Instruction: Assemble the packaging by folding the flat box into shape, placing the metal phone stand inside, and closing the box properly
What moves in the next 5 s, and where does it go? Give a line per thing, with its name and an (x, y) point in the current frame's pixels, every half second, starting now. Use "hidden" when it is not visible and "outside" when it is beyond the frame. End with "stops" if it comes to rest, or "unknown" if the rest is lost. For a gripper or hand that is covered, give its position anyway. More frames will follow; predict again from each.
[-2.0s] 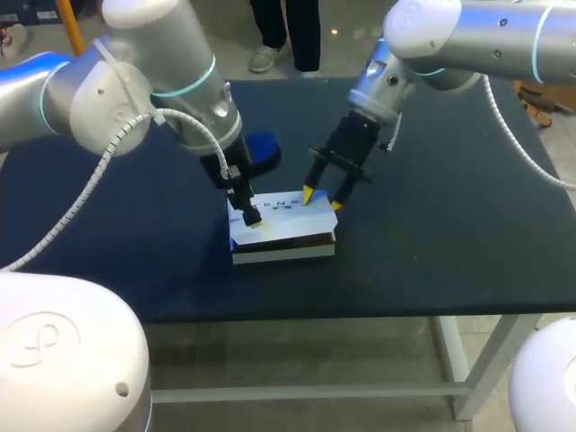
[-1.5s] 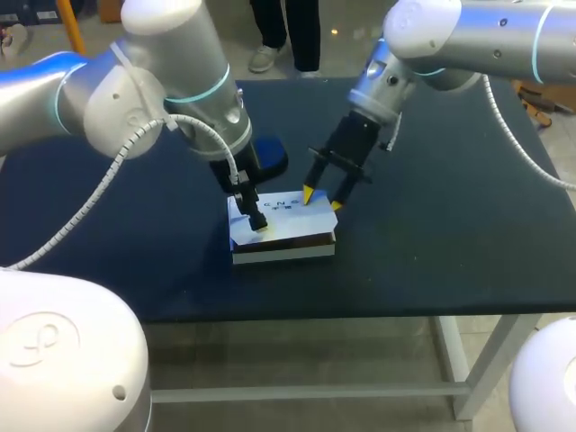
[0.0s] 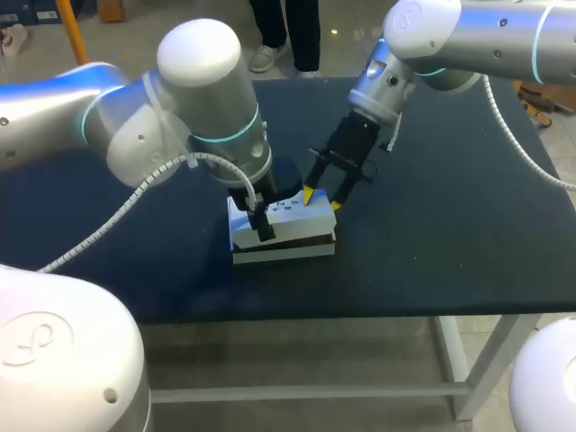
robot's left gripper: (265, 221) (266, 220) (266, 221) (265, 222) (265, 226) (266, 229) stops
robot's right gripper: (320, 207) (320, 207) (320, 207) (323, 207) (332, 208) (335, 207) (334, 210) (331, 217) (329, 223) stops

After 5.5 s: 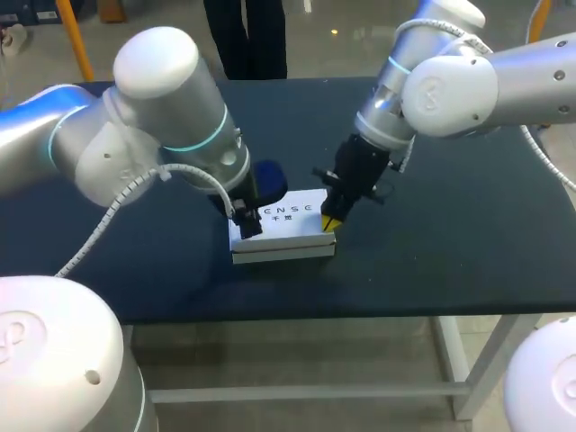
robot's left gripper: (257, 224) (239, 219) (245, 223) (242, 226) (242, 234) (244, 232) (241, 238) (245, 233) (251, 224) (251, 225) (278, 242)
robot's right gripper: (329, 226) (328, 226) (327, 227) (327, 229) (327, 233) (324, 225) (329, 234) (326, 221) (350, 185) (375, 176) (401, 164)

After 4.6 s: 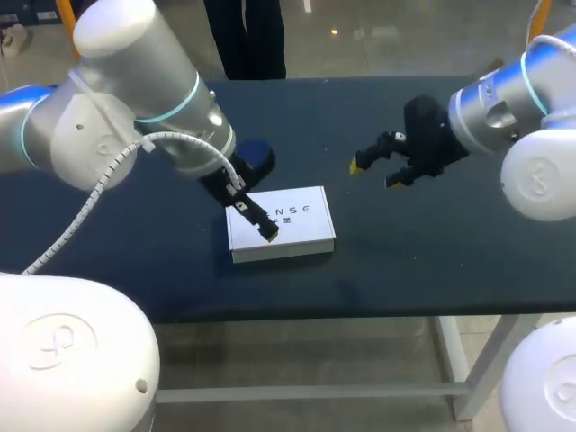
white cardboard box: (281, 225) (281, 225) (281, 225) (281, 225) (281, 225) (280, 225) (279, 217) (277, 199) (272, 176) (266, 152) (260, 128)
robot's left gripper: (255, 220) (281, 247) (284, 264) (285, 261) (282, 271) (281, 263) (285, 248) (283, 229) (277, 199) (271, 171) (263, 146)
robot's right gripper: (375, 176) (408, 163) (420, 157) (424, 154) (434, 151) (439, 148) stops

